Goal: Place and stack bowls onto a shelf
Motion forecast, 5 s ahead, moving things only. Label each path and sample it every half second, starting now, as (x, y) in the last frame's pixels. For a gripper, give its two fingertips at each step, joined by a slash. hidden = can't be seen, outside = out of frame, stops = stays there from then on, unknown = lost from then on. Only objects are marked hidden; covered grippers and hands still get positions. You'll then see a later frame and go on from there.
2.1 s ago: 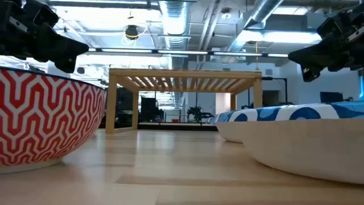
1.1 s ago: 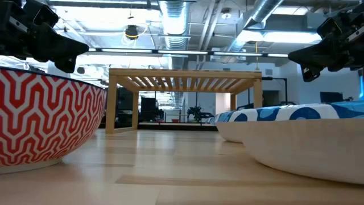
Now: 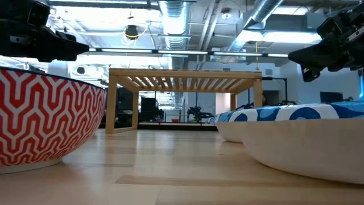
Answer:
robot's left gripper: (86, 47)/(86, 47) (89, 26)/(89, 26) (95, 35)/(95, 35) (99, 38)/(98, 32) (113, 13)/(110, 1) (122, 9)/outside (138, 9)/outside (145, 12)/(148, 6) (157, 24)/(162, 17) (159, 28)/(163, 19) (159, 23)/(163, 16)
robot's right gripper: (290, 58)/(288, 59) (287, 43)/(286, 44) (280, 44)/(280, 46) (275, 31)/(275, 35) (252, 25)/(254, 32) (258, 39)/(263, 46) (281, 66)/(288, 68) (283, 73)/(288, 74) (297, 86)/(303, 86) (316, 106)/(325, 106) (295, 111)/(301, 112)

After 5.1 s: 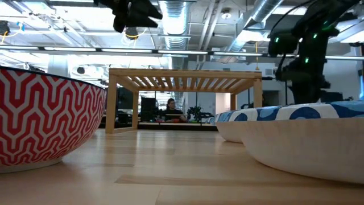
white paper bowl with blue pattern: hidden hidden (300, 108) (294, 99) (281, 77) (267, 52) (253, 36) (241, 35) (228, 34) (220, 32) (212, 29)
robot's left gripper: (158, 26)/(162, 19) (156, 27)/(160, 20) (156, 35)/(161, 28) (157, 35)/(162, 27) (155, 28)/(162, 18) (177, 42)/(184, 26) (200, 33)/(209, 17) (201, 27)/(210, 11) (197, 32)/(206, 18) (198, 32)/(206, 17) (197, 31)/(199, 29)
robot's right gripper: (298, 115)/(304, 115) (304, 129)/(308, 128) (303, 110)/(303, 110) (298, 102)/(298, 102) (281, 73)/(281, 73) (276, 60)/(276, 60) (263, 40)/(263, 39) (252, 51)/(252, 51) (246, 47)/(246, 47) (238, 42)/(238, 42) (234, 37)/(234, 37)

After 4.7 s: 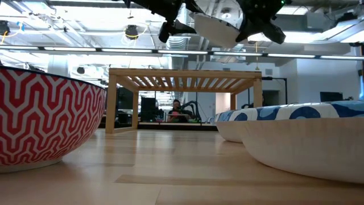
white paper bowl with blue pattern: (216, 30) (208, 28) (182, 45) (157, 62) (152, 65) stops
robot's left gripper: (197, 31)/(205, 18) (191, 35)/(192, 35) (152, 65)/(152, 65) (138, 73)/(144, 70) (146, 53)/(155, 45) (155, 68)/(163, 62) (160, 74)/(166, 69) (150, 52)/(156, 48) (150, 22)/(155, 16) (168, 27)/(175, 14) (208, 94)/(225, 77)
robot's right gripper: (236, 39)/(236, 39) (230, 30)/(231, 28) outside/(219, 5) (217, 13)/(223, 24) (215, 19)/(222, 33) (179, 57)/(187, 65) (176, 58)/(185, 64) (207, 42)/(215, 51) (266, 68)/(278, 79) (279, 80)/(293, 91) (290, 58)/(304, 74)

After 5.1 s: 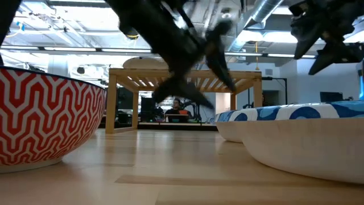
white paper bowl with blue pattern: (152, 65) (152, 65) (152, 65) (152, 65) (152, 65) (152, 65) (152, 65) (152, 65) (155, 65) (160, 64) (160, 64)
white paper bowl with blue pattern: (267, 125) (267, 125) (267, 125) (269, 124) (288, 82) (254, 42) (199, 42) (160, 54) (157, 61) (161, 60) (161, 60)
white paper bowl with blue pattern: (330, 141) (330, 141) (330, 141) (330, 141) (325, 135) (322, 138) (323, 143) stops
robot's left gripper: (215, 110)/(235, 95) (230, 112)/(252, 99) (225, 124)/(246, 114) (237, 137)/(248, 131) (268, 86)/(269, 86) (223, 34)/(224, 33) (162, 36)/(163, 36) (146, 48)/(146, 48) (142, 58)/(143, 58) (143, 56)/(148, 50) (147, 55)/(152, 51)
robot's right gripper: (295, 58)/(309, 73) (308, 50)/(317, 66) (314, 50)/(322, 67) (318, 48)/(325, 65) (319, 51)/(326, 66) (316, 46)/(323, 62) (312, 49)/(321, 64) (303, 48)/(314, 62) (299, 51)/(311, 64) (295, 47)/(307, 61) (287, 51)/(299, 64)

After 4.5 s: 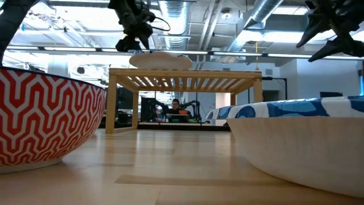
white paper bowl with blue pattern: (161, 60) (161, 60) (161, 60) (162, 60) (159, 61) (156, 63) stops
white paper bowl with blue pattern: hidden hidden hidden hidden hidden hidden hidden hidden hidden (318, 121) (277, 57)
white paper bowl with blue pattern: (323, 143) (323, 143) (323, 143) (323, 143) (323, 143) (323, 143) (323, 143) (323, 143) (323, 143) (309, 147) (241, 132)
robot's left gripper: (143, 56)/(148, 50) (147, 55)/(152, 51) (149, 63)/(153, 60) (163, 57)/(166, 55) (155, 78)/(158, 77) (152, 74)/(155, 73) (175, 11)/(178, 5) (190, 10)/(193, 2) (189, 13)/(192, 5) (197, 19)/(200, 9) (221, 43)/(230, 29)
robot's right gripper: (295, 47)/(307, 61) (287, 51)/(299, 64) (279, 53)/(291, 66) (278, 52)/(291, 66) (279, 52)/(291, 65) (283, 52)/(294, 66) outside outside outside outside (275, 62)/(275, 62)

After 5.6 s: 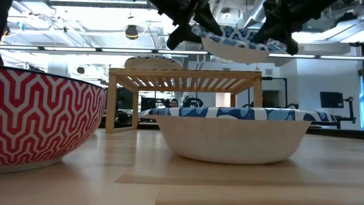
white paper bowl with blue pattern: (239, 44) (210, 22) (160, 44) (157, 60) (159, 61) stops
white paper bowl with blue pattern: (235, 134) (235, 134) (235, 134) (235, 134) (235, 134) (235, 134) (235, 135) (222, 104) (198, 47) (185, 32) (172, 29)
robot's left gripper: (214, 44)/(220, 36) (198, 22)/(198, 22) (151, 39)/(151, 39) (147, 68)/(149, 66) (135, 64)/(142, 62) (135, 40)/(142, 35) (146, 30)/(151, 22) (154, 35)/(159, 24) (180, 42)/(185, 29) (182, 32)/(183, 29) (173, 8)/(173, 8)
robot's right gripper: (250, 43)/(250, 44) outside/(237, 7) outside outside/(233, 9) (231, 19)/(237, 36) (245, 58)/(253, 78) (260, 114)/(273, 136) (243, 88)/(244, 90) (224, 49)/(225, 50) (218, 29)/(218, 30) outside/(222, 4)

